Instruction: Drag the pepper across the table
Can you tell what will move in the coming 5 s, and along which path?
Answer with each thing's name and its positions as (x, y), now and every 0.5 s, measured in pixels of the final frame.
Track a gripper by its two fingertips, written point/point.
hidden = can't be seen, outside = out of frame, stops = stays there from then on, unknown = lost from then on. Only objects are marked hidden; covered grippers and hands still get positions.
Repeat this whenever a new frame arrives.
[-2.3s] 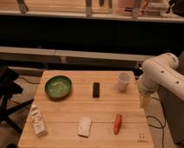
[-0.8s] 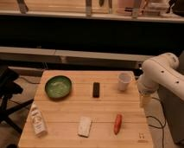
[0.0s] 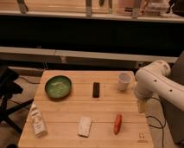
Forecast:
robot's right gripper: (140, 113)/(132, 92) (140, 115)/(130, 94) (140, 117)/(127, 97) (138, 119)/(123, 100) (137, 119)/(120, 102) (136, 120)/(118, 104) (135, 121)/(116, 107) (134, 122)/(115, 109) (133, 123)/(113, 111) (132, 123)/(111, 113) (130, 125)/(110, 115)

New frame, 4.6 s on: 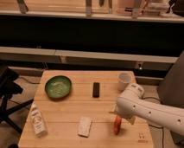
robot's right gripper: (131, 124)/(111, 113) (130, 125)/(110, 116) (129, 127)/(109, 119) (130, 129)/(109, 122) (130, 131)/(109, 125) (130, 131)/(110, 126) (130, 131)/(110, 126) (130, 132)/(110, 128) (131, 132)/(110, 128) (129, 132)/(112, 130) (123, 132)/(118, 131)

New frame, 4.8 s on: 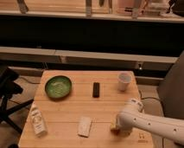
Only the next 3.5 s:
red pepper: (118, 124) (120, 125) (122, 126) (123, 123) (123, 119) (124, 116) (124, 112) (126, 109)
robot's right gripper: (126, 132)/(115, 131) (122, 131)/(120, 131) (122, 132)/(121, 132) (123, 127)/(122, 127) (124, 125)/(123, 125) (125, 122)/(124, 122) (125, 118)/(124, 118) (127, 115)/(126, 115)

